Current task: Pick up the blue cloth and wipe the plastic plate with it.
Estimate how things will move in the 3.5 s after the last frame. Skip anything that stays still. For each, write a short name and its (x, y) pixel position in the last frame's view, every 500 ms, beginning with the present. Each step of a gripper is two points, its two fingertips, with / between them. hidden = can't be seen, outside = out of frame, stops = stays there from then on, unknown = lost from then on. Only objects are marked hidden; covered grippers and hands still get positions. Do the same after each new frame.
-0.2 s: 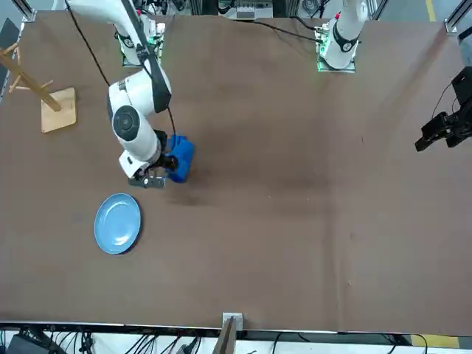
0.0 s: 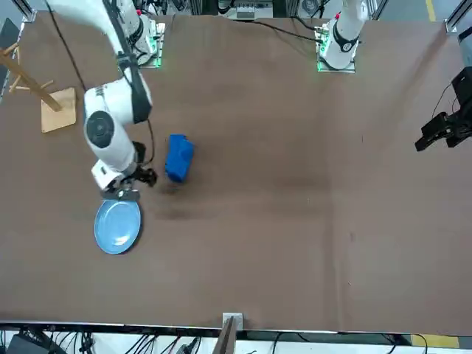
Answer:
left gripper: (153, 184)/(128, 181) (129, 179)/(102, 175) (104, 175)/(76, 170) (80, 170)/(50, 164) (77, 157)/(46, 152) (78, 154)/(48, 149) stops

